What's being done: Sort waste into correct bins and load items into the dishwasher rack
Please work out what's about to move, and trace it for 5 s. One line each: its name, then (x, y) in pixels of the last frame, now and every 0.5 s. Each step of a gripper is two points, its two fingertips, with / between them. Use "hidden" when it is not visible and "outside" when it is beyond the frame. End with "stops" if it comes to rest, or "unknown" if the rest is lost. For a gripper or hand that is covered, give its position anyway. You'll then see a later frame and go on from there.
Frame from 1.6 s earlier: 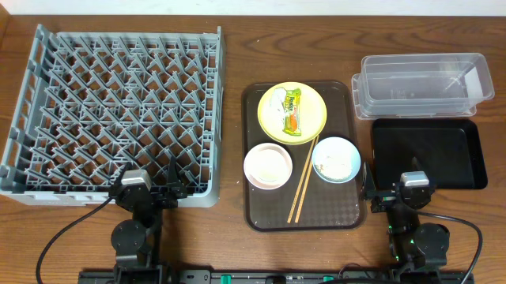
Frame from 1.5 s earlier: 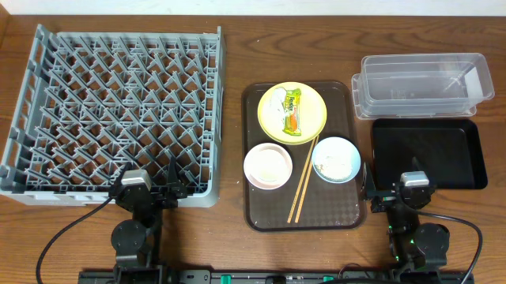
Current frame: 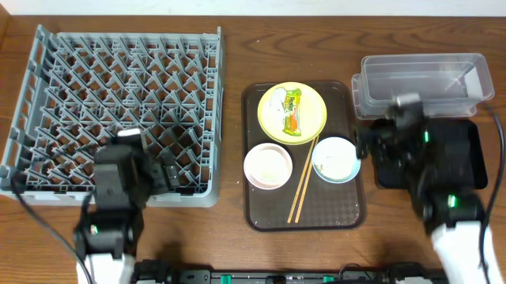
crumpled white napkin: (277, 106) (277, 106) (277, 106) hidden (297, 66) (335, 79) (383, 95) stops
green and orange snack wrapper: (292, 111) (292, 111) (292, 111) (292, 111) (292, 111) (292, 111) (292, 111) (292, 111) (292, 111) (301, 91) (351, 68)
left gripper: (171, 154)/(174, 184) (170, 144)/(173, 174) stops
right gripper: (359, 130)/(361, 157) (335, 89)/(339, 115) (292, 78)/(301, 101) (272, 100)/(276, 116) (289, 78)/(292, 87) (333, 65)/(331, 79) (383, 57)/(375, 78) (318, 77)/(318, 100) (284, 101)/(286, 121) (297, 95)/(298, 106) (346, 72)/(344, 80)

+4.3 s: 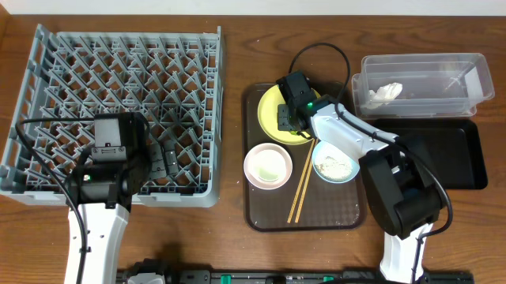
green and orange snack wrapper: (292, 111) (315, 62) (406, 79) hidden hidden (407, 94) stops
light blue bowl: (336, 159) (336, 159) (336, 159) (336, 159) (336, 159) (336, 159) (338, 158) (340, 157) (373, 141) (390, 141) (398, 140)
rice and food scraps: (334, 164) (334, 164) (334, 164) (334, 164) (334, 164) (334, 164) (337, 163) (339, 162) (373, 148) (393, 151) (402, 159)
right gripper: (287, 110)/(289, 123) (311, 73)/(311, 81) (397, 70)/(394, 77) (395, 54)/(383, 73) (334, 103)/(328, 125) (313, 154)/(318, 169) (317, 154)/(321, 166) (321, 155)/(325, 164) (359, 137)/(363, 146) (383, 133)/(389, 139) (401, 130)/(406, 136)

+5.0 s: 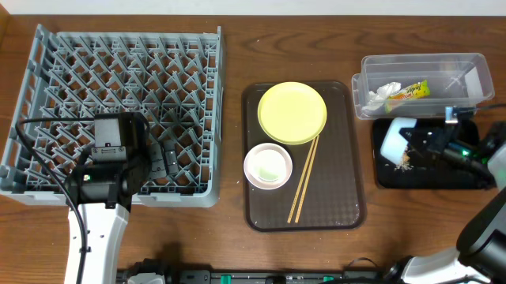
light blue bowl: (398, 140) (429, 140) (413, 131) (419, 133) (423, 132) (420, 134) (399, 140) stops
rice and food scraps: (402, 159) (413, 164) stops
right gripper: (401, 130)/(406, 136) (436, 133)/(438, 140) (420, 125)/(423, 132) (428, 125)/(431, 132) (431, 123)/(435, 130) (429, 124)/(432, 131) (403, 127)/(407, 134) (406, 136)/(409, 142) (429, 148)/(430, 158) (430, 148)/(431, 158) (420, 146)/(422, 155)

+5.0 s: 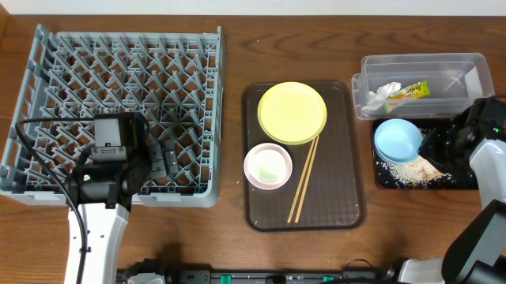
light blue bowl: (398, 140) (398, 140) (399, 141) (401, 139) (404, 136) (401, 134) (372, 126) (334, 99) (317, 101) (300, 104) (290, 105)
right gripper: (420, 146)/(422, 155) (418, 146)/(421, 155) (416, 147)/(420, 153) (416, 147)/(421, 152) (418, 146)/(424, 151) (416, 145)/(421, 150) (392, 136)/(397, 141) (353, 112)/(357, 117) (336, 110)/(341, 120) (320, 108)/(324, 123) (306, 116)/(310, 134)

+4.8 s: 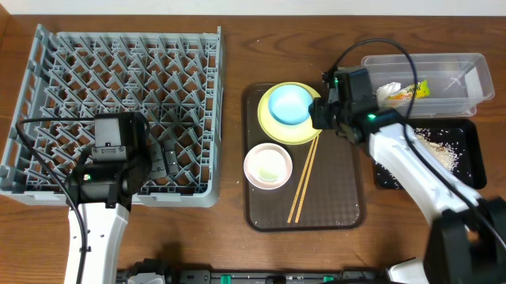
rice and food scraps: (424, 157) (424, 157) (424, 157) (421, 160) (417, 161) (414, 163) stops
white cup: (269, 165) (269, 165) (268, 165) (284, 126) (281, 110) (272, 103) (271, 101) (271, 102) (259, 101) (205, 92) (156, 120)
left gripper: (170, 144)/(173, 174) (173, 138)/(177, 167) (174, 137)/(178, 166) (181, 135)/(185, 164) (221, 119)/(222, 140) (269, 100)/(266, 110) (281, 97)/(276, 105) (281, 98)/(277, 106) (266, 99)/(263, 106) (211, 90)/(207, 96) (162, 121)/(154, 117)
right gripper: (311, 106)/(314, 125) (298, 131)/(305, 148) (281, 152)/(288, 163) (296, 121)/(302, 128) (296, 105)/(300, 111) (289, 96)/(292, 102) (289, 94)/(291, 100) (289, 92)/(292, 101) (292, 90)/(296, 104) (313, 108)/(316, 115) (344, 122)/(347, 132)

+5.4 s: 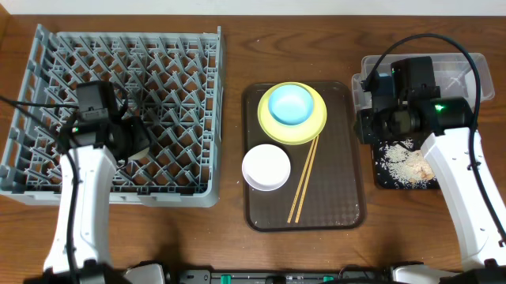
white cup: (136, 144) (138, 149) (139, 154) (146, 157) (156, 159) (157, 159) (160, 157) (161, 155) (160, 153) stops
left gripper: (146, 144)/(130, 147) (150, 146)/(130, 153) (153, 149)/(131, 159) (159, 149)/(136, 162) (170, 149)/(144, 165) (172, 149)/(145, 166) (170, 139)/(139, 161) (173, 125)/(160, 151) (193, 117)/(196, 145) (265, 134)/(260, 161) (303, 159)/(293, 181)

